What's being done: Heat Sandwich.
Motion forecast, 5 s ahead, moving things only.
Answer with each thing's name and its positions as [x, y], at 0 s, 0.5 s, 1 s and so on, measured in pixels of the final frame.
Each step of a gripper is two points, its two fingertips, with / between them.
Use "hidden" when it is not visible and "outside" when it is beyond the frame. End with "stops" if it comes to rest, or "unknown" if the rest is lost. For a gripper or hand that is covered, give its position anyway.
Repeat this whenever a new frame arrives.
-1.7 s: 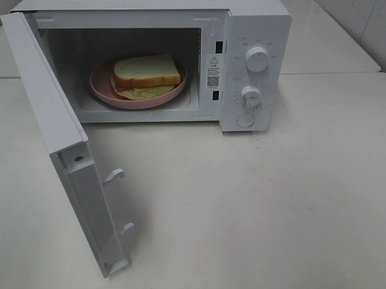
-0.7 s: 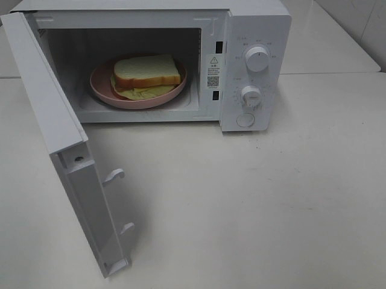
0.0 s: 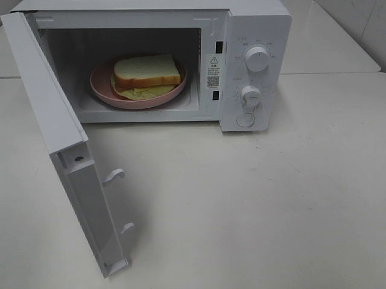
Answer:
white microwave door: [65, 136] [65, 136] [65, 136] [65, 136] [65, 136] [65, 136] [65, 136] [67, 136] [98, 116] [111, 98] [122, 79]
left gripper: outside outside outside outside outside outside outside [25, 92]/[29, 97] [52, 89]/[57, 94] [95, 73]/[100, 77] [137, 56]/[142, 60]

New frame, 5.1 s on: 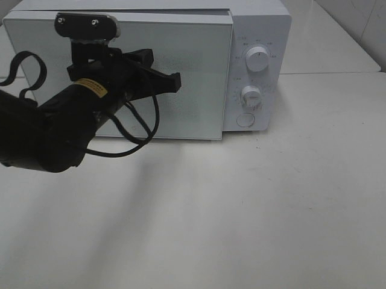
left gripper: [145, 53]/[151, 56] [179, 46]/[184, 49] [186, 49]/[192, 51] [182, 54]/[188, 57] [164, 67]/[169, 69] [171, 100]/[177, 105] [175, 131]/[181, 139] [98, 126]/[101, 134] [24, 126]/[25, 134] outside outside

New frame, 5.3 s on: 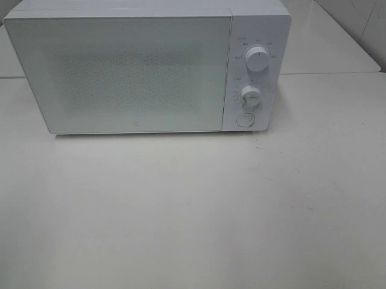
right gripper: outside outside outside outside outside outside outside [351, 60]/[354, 52] [323, 74]/[326, 67] [296, 99]/[304, 96] [267, 105]/[284, 107]

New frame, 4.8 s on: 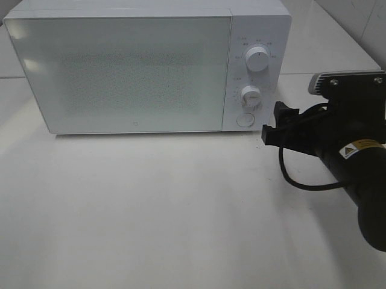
right gripper: [277, 108]/[289, 110] [252, 100]/[276, 101] [232, 93]/[265, 93] [230, 95]/[264, 95] [241, 96]/[260, 96] [241, 95]/[260, 97] [243, 92]/[259, 100] [247, 90]/[255, 102] [251, 88]/[252, 104] stops

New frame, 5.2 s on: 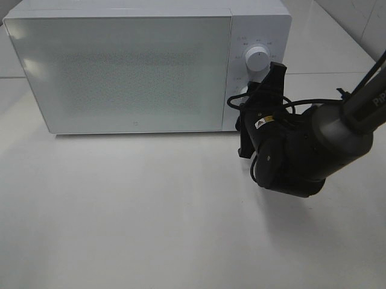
right gripper: [252, 87]/[250, 105] [252, 78]/[245, 120] [244, 86]/[240, 125] [239, 98]/[233, 123] [254, 164]/[252, 169] [299, 199]/[294, 187] outside outside outside outside outside

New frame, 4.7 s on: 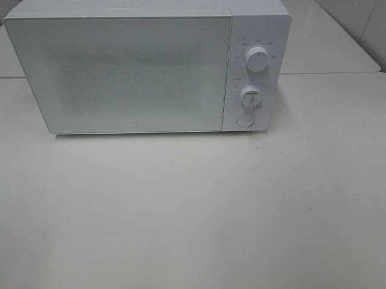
right gripper: outside outside outside outside outside [342, 67]/[345, 60] [309, 95]/[313, 88] [276, 119]/[280, 114] [243, 133]/[247, 130] [235, 131]/[240, 129] [246, 119]/[248, 124]

